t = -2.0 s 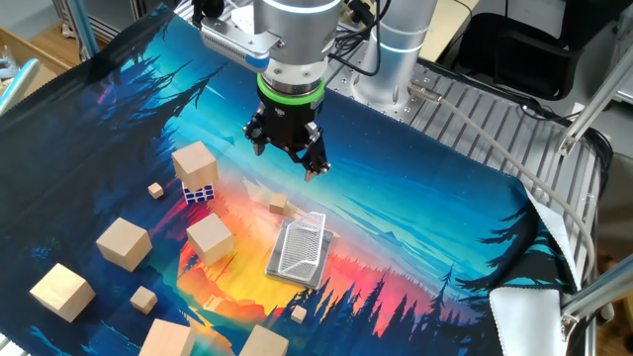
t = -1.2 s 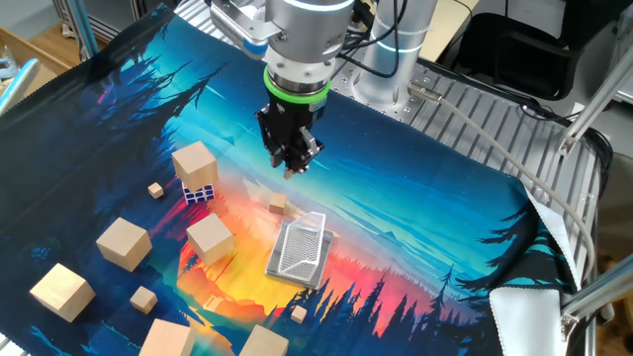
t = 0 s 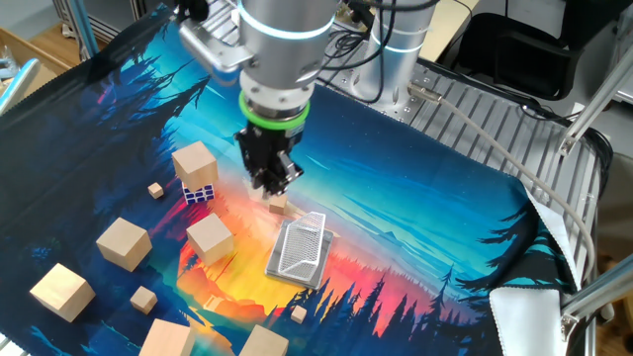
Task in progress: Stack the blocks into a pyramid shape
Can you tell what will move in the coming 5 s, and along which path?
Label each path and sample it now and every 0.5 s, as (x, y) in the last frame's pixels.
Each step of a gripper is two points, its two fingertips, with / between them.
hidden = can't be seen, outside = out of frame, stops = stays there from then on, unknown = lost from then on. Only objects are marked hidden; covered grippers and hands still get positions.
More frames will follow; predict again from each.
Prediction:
gripper: (269, 193)/(261, 186) (253, 206)/(246, 198) (237, 223)/(225, 211) (225, 233)/(209, 218) (221, 235)/(206, 220) (221, 235)/(199, 215) (220, 238)/(197, 214) (225, 241)/(193, 206) (226, 241)/(199, 210) (224, 244)/(201, 212) (228, 243)/(201, 202)

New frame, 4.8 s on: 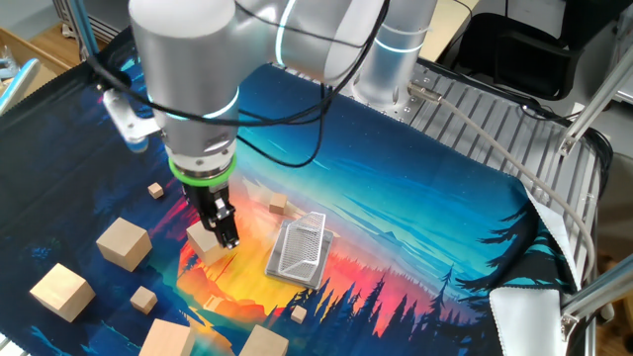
gripper: (228, 242)/(201, 202) (226, 246)/(199, 205) (224, 245)/(195, 205) (227, 246)/(199, 206) (228, 251)/(200, 213) (227, 252)/(204, 222) (219, 247)/(201, 226) (218, 247)/(198, 228) (229, 252)/(209, 233) stops

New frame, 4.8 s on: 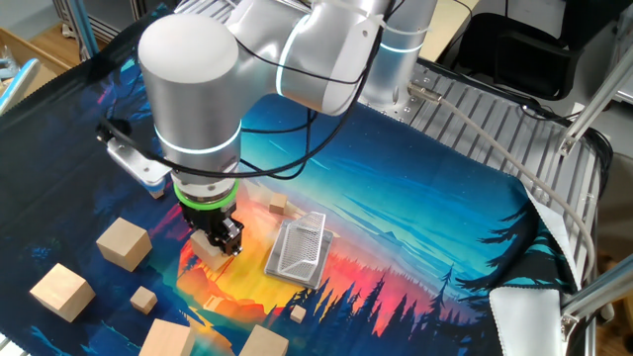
gripper: (228, 251)/(206, 233) (226, 248)/(203, 232) (225, 248)/(201, 233) (226, 248)/(201, 233) (226, 249)/(202, 233) (231, 251)/(199, 230) (237, 247)/(202, 220) stops

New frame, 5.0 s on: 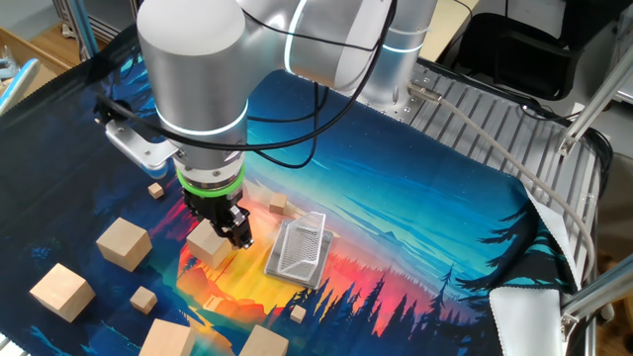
gripper: (239, 245)/(205, 217) (232, 244)/(212, 221) (230, 245)/(214, 220) (230, 244)/(214, 219) (229, 246)/(213, 222) (230, 245)/(214, 221) (232, 242)/(215, 219) (239, 251)/(222, 226) (259, 273)/(241, 247) (276, 303)/(258, 275) (281, 309)/(264, 281)

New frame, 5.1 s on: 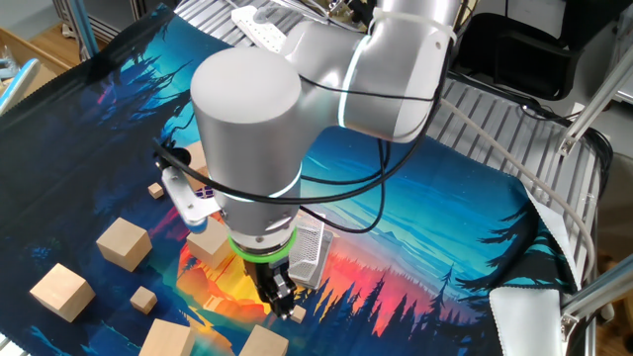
gripper: (281, 309)/(264, 281) (282, 309)/(263, 281) (281, 309)/(263, 281) (283, 308)/(263, 281) (282, 308)/(263, 281) (274, 332)/(253, 304) outside/(251, 328) outside/(253, 330) outside/(253, 330) stops

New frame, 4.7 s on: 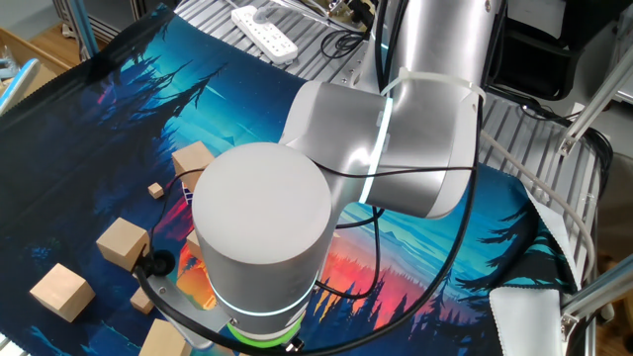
gripper: outside/(253, 330) outside/(253, 330) outside/(252, 330) outside/(232, 350) outside/(237, 336) outside/(247, 326) outside/(245, 333) outside/(238, 345) outside/(237, 351) outside/(237, 352) outside/(242, 353)

